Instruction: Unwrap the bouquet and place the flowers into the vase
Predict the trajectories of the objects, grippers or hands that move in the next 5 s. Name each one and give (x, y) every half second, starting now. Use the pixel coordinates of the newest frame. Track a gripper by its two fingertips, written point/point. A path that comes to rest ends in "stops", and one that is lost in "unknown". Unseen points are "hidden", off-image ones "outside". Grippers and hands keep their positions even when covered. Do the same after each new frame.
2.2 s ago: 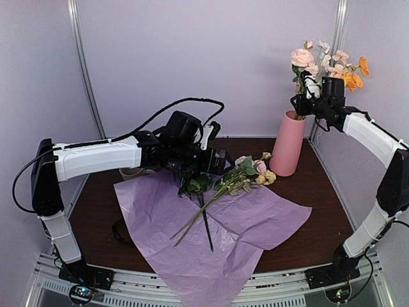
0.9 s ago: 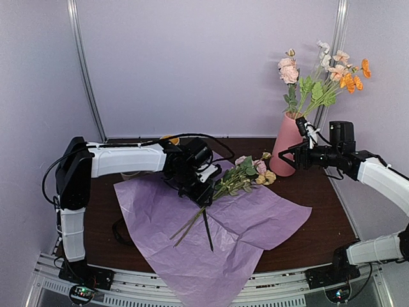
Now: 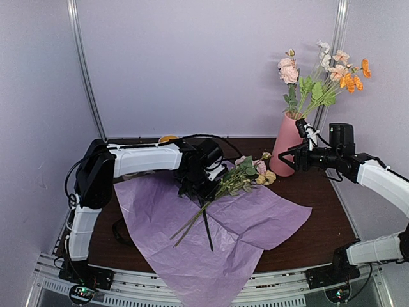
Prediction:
pink rose stem: (229, 185) (229, 184) (230, 176) (232, 141) (231, 118) (232, 96) (241, 84) (249, 72) (270, 54) (310, 40) (314, 62)
robot's left gripper: (207, 196)/(213, 200) (208, 200)/(211, 201) (210, 192)/(210, 192) (212, 163)/(213, 163) (216, 138)/(217, 138) (220, 135)/(220, 135) (221, 135)/(221, 135) (215, 140)/(227, 142) (213, 151)/(225, 153) (213, 154)/(225, 157) (214, 155)/(226, 158)
robot's right gripper: (279, 156)/(287, 151) (279, 156)/(287, 151) (279, 156)/(287, 151) (264, 132)/(271, 128) (227, 125)/(234, 127) (220, 115)/(225, 118) (219, 111)/(221, 112) (218, 110)/(218, 110) (268, 62)/(269, 62) (309, 45)/(310, 45) (305, 74)/(305, 74)

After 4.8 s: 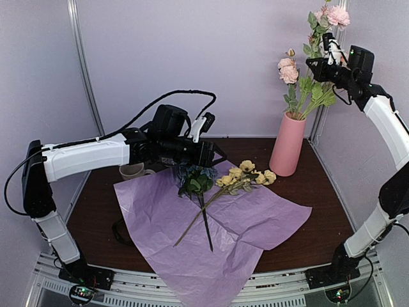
pink rose stem: (317, 55) (308, 76) (304, 86) stops
yellow rose stem: (233, 193) (233, 193) (233, 193) (233, 193) (233, 193) (232, 192) (232, 192) (233, 172) (227, 125) (221, 86) (228, 88)
robot's left gripper: (214, 155)/(226, 158) (214, 156)/(226, 159) (211, 162)/(223, 164) (196, 191)/(206, 193) (187, 207)/(195, 213) (192, 213)/(200, 219) (196, 219)/(197, 220) (197, 201)/(197, 202) (200, 161)/(201, 161) (207, 134)/(207, 134) (216, 139)/(217, 139)
robot's right gripper: (308, 61)/(309, 61) (296, 95)/(301, 95) (302, 107)/(316, 108) (290, 151)/(298, 148) (289, 150)/(296, 146) (288, 151)/(295, 147) (288, 152)/(295, 148) (288, 151)/(294, 147) (263, 119)/(267, 116) (239, 103)/(245, 104) (219, 92)/(227, 95)

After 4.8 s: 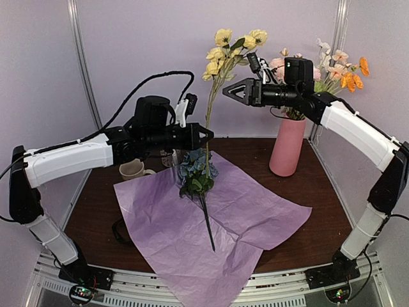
yellow rose stem: (224, 86) (237, 92) (257, 76) (321, 39) (332, 53) (320, 79) (327, 96) stops
robot's left gripper: (212, 135)/(212, 135) (224, 145)/(225, 145) (216, 152)/(231, 156) (214, 158)/(229, 163) (214, 159)/(229, 163) (213, 160)/(228, 165) (211, 162)/(226, 166) (195, 186)/(209, 188) (195, 199)/(203, 200) (200, 199)/(210, 200) (202, 205)/(210, 205)
robot's right gripper: (224, 92)/(231, 94) (216, 95)/(221, 97) (229, 86)/(229, 86) (298, 32)/(299, 32) (310, 49)/(311, 49) (292, 98)/(302, 98) (298, 113)/(319, 114) (300, 152)/(320, 152) (292, 157)/(309, 156) stops

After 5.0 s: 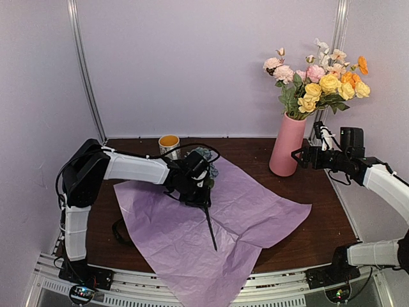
blue rose bunch: (200, 187) (217, 182) (216, 133) (215, 116) (215, 111) (212, 108) (259, 65) (299, 46) (297, 69) (295, 89) (296, 96)
robot's left gripper: (202, 205)/(210, 205) (207, 197)/(208, 197) (206, 157)/(207, 157) (208, 142)/(209, 142) (212, 140)/(213, 140) (206, 142)/(221, 144) (203, 155)/(219, 159) (204, 169)/(221, 174) (207, 171)/(223, 176) stops
robot's right gripper: (292, 154)/(309, 154) (291, 153)/(307, 153) (257, 129)/(267, 123) (217, 125)/(226, 126) (206, 120)/(213, 123) (210, 120)/(210, 120) (250, 86)/(250, 86) (300, 42)/(301, 42) (302, 64)/(302, 64) (288, 114)/(297, 113) (292, 117)/(312, 115)

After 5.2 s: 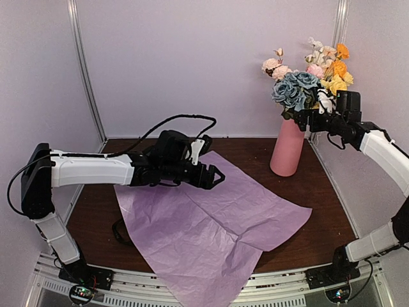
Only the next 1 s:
robot's left gripper: (208, 173)/(224, 178) (196, 161)/(214, 168) (138, 121)/(163, 129)
robot's right gripper: (294, 116)/(315, 115) (302, 135)/(323, 132) (307, 137)/(328, 132)

